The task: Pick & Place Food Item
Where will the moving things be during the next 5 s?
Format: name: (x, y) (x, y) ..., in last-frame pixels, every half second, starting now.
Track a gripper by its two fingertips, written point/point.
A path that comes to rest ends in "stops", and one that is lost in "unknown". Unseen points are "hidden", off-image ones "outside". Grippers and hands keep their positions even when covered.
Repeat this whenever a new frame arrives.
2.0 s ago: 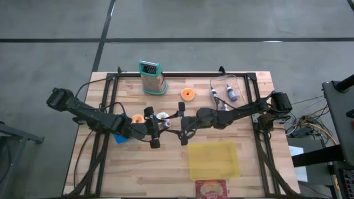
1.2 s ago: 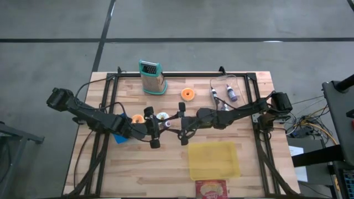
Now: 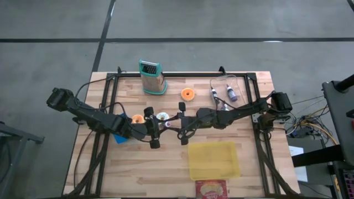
pink bottle with white cap: (167, 124) (167, 124) (168, 125) (168, 125) (168, 125) (168, 125) (169, 125) (170, 123) (170, 120) (170, 120) (172, 113)
robot's left gripper: (168, 122)/(169, 128) (168, 122)/(169, 128) (168, 123)/(169, 130) (168, 122)/(170, 133) (169, 122)/(170, 134) (169, 122)/(170, 134) (168, 122)/(170, 134) (168, 121)/(170, 132) (167, 117)/(170, 129) (163, 113)/(166, 124) (159, 113)/(162, 124)
robot's right gripper: (164, 127)/(164, 122) (164, 127)/(164, 122) (164, 128)/(164, 122) (164, 127)/(164, 122) (164, 127)/(164, 122) (164, 127)/(164, 122) (165, 124)/(165, 119) (166, 122)/(166, 117) (166, 122)/(166, 117) (166, 121)/(166, 117) (167, 115)/(168, 111)

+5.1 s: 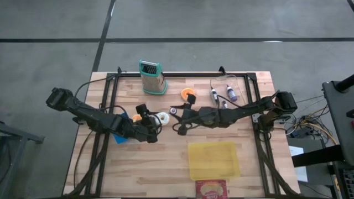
pink bottle with white cap: (173, 111) (189, 94) (198, 83) (212, 75) (222, 80) (227, 90) (228, 96) (229, 98) (228, 99) stops
robot's right gripper: (169, 112)/(170, 107) (185, 93)/(189, 89) (195, 82)/(199, 79) (209, 67)/(213, 65) (219, 76)/(223, 74) (221, 87)/(225, 85) (223, 90)/(227, 89) (223, 91)/(227, 90) (222, 94)/(225, 92) stops

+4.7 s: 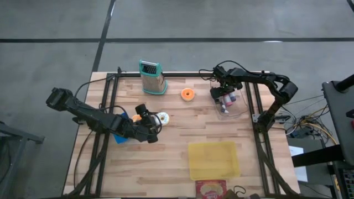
robot's left gripper: (158, 113)/(162, 124) (158, 113)/(162, 124) (158, 113)/(162, 124) (158, 113)/(162, 124) (158, 113)/(162, 124) (157, 110)/(162, 120) (157, 110)/(162, 120) (159, 116)/(163, 127) (159, 117)/(163, 127) (160, 121)/(163, 132) (160, 122)/(163, 133)
robot's right gripper: (221, 94)/(225, 93) (220, 95)/(226, 93) (220, 95)/(226, 92) (220, 92)/(226, 90) (219, 86)/(226, 84) (213, 93)/(218, 89) (201, 111)/(204, 105) (200, 133)/(200, 124) (207, 152)/(205, 143) (204, 178)/(201, 169) outside/(197, 194)

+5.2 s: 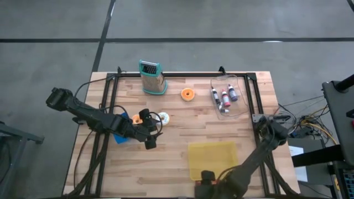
robot's right gripper: outside/(198, 194) outside outside/(204, 197) outside/(209, 197) outside/(210, 194) outside/(210, 194) outside/(210, 194) (209, 198)/(209, 197) stops

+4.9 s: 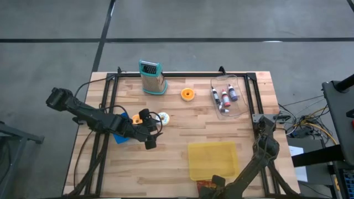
red food box: (212, 190) (211, 191) (211, 193) (213, 188) (212, 178) (210, 171) (207, 165) (206, 159) (208, 155) (213, 153) (218, 150)
robot's right gripper: (209, 197)/(209, 197) (209, 198)/(209, 198) outside (213, 198)/(213, 198) (211, 189)/(211, 189) (208, 177)/(208, 177) (207, 171)/(207, 171) (206, 166)/(206, 166) (210, 159)/(210, 159) (215, 155)/(215, 155) (216, 154)/(216, 154)

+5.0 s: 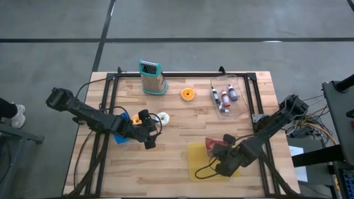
red food box: (218, 150) (212, 155) (213, 159) stops
robot's right gripper: (216, 154)/(216, 154) (210, 161)/(210, 161) (210, 164)/(210, 164) (210, 165)/(210, 165) (210, 165)/(210, 165) (209, 165)/(210, 165) (209, 166)/(210, 165) (208, 167)/(210, 164) (207, 170)/(210, 165) (207, 169)/(211, 164) (207, 157)/(210, 151)

